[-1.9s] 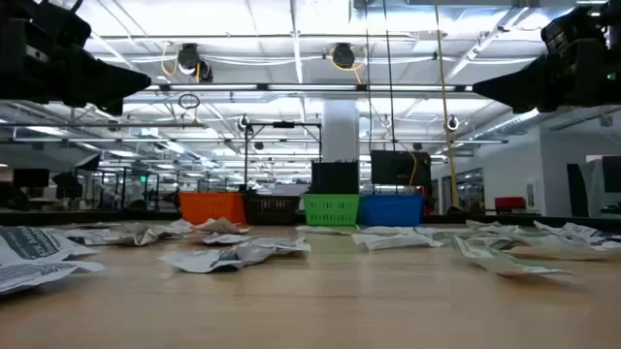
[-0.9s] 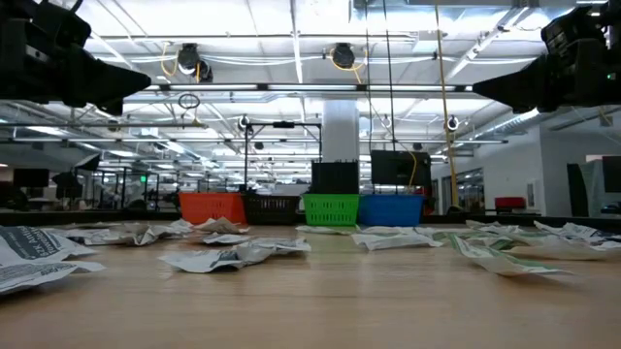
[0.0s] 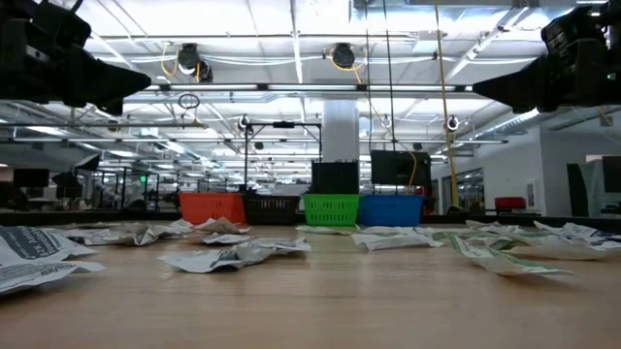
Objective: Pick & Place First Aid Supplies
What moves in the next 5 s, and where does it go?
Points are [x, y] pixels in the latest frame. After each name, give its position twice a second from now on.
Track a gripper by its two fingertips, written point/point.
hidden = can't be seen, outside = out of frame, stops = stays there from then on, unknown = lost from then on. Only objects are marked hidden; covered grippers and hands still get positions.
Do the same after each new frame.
robot's right gripper: [475, 94]/[475, 94] [475, 91]/[475, 91] [475, 85]/[475, 85] [473, 40]/[473, 40] [457, 11]/[457, 12] outside [440, 2]/[440, 3] outside [446, 56]/[447, 56] [497, 128]/[497, 128] [519, 139]/[519, 139]

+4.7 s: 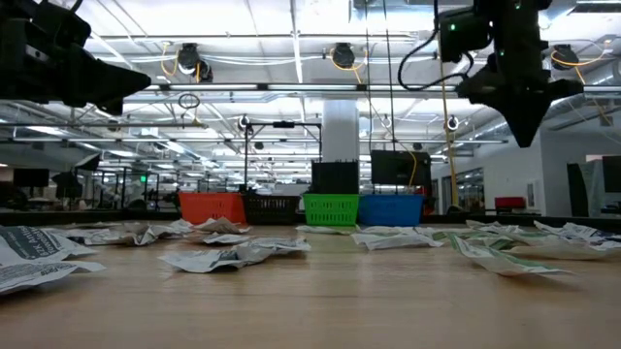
blue-printed white packet: [565, 231] [565, 231] [565, 231] [565, 231] [565, 231] [556, 213] [535, 167] [518, 142] [507, 149] [480, 160] [416, 163]
robot's right gripper: [519, 136]/[519, 136] [525, 149]/[530, 148] [544, 186]/[553, 183] [552, 211]/[560, 208] [563, 221]/[567, 219] [554, 207]/[554, 207] [522, 158]/[522, 158] [518, 126]/[518, 126] [499, 141]/[499, 141] [491, 151]/[491, 151] [422, 158]/[422, 158]

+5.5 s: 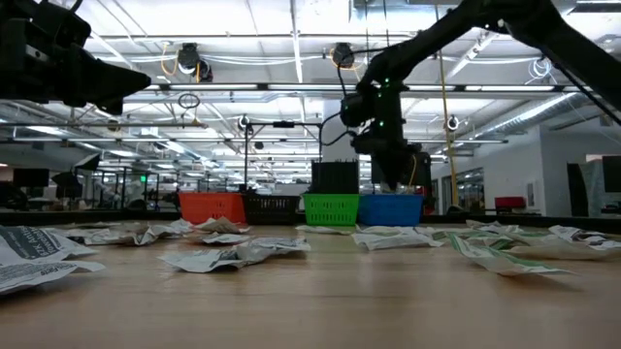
blue-printed white packet: [390, 188] [390, 206] hidden hidden hidden hidden hidden hidden hidden hidden hidden
small white packet: [483, 226] [483, 226] [483, 226] [483, 226] [483, 226] [483, 226] [484, 226] [485, 226] [485, 225] [481, 213] [465, 170]
robot's right gripper: [397, 184]/[397, 184] [395, 199]/[397, 199] [398, 174]/[405, 172] [417, 162]/[424, 161] [467, 160]/[475, 159] [471, 182]/[479, 180] [472, 206]/[480, 203] [477, 217]/[485, 213] [481, 218]/[485, 216] [474, 205]/[474, 205] [467, 157]/[467, 157]

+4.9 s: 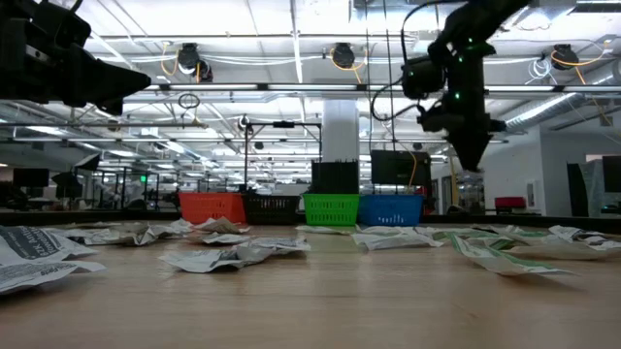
small white packet: [471, 171] [443, 170] [416, 169] [394, 168] hidden hidden hidden hidden hidden hidden hidden
robot's right gripper: [469, 166]/[469, 166] [460, 149]/[460, 149] [421, 156]/[421, 156] [396, 174]/[396, 174] [390, 197]/[391, 197] [385, 188]/[393, 187] [392, 170]/[402, 169] [443, 168]/[454, 166] [473, 179]/[485, 178] [488, 220]/[501, 218] [489, 221]/[489, 221]

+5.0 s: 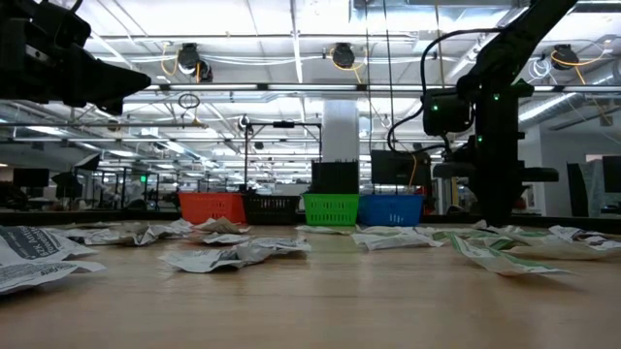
small white packet: [492, 227] [465, 196] [439, 165] [409, 168] [394, 190] hidden hidden hidden hidden hidden hidden
robot's right gripper: [489, 221]/[489, 221] [471, 184]/[471, 184] [451, 151]/[451, 151] [416, 165]/[416, 165] [399, 183]/[399, 183] [395, 194]/[400, 194] [398, 171]/[409, 170] [402, 164]/[413, 163] [456, 160]/[466, 160] [485, 179]/[496, 177] [493, 218]/[504, 216]

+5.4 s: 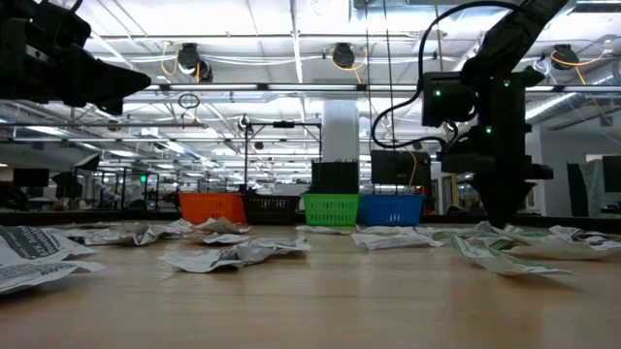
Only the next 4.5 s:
small white packet: [495, 230] [469, 188] [439, 170] [413, 170] [391, 177] [388, 198] hidden hidden hidden hidden
robot's right gripper: [492, 222]/[494, 222] [469, 181]/[469, 181] [452, 158]/[452, 158] [410, 166]/[410, 166] [396, 169]/[396, 169] [396, 200]/[397, 200] [393, 190]/[406, 189] [406, 169]/[419, 168] [458, 163]/[471, 162] [526, 161]/[540, 160]

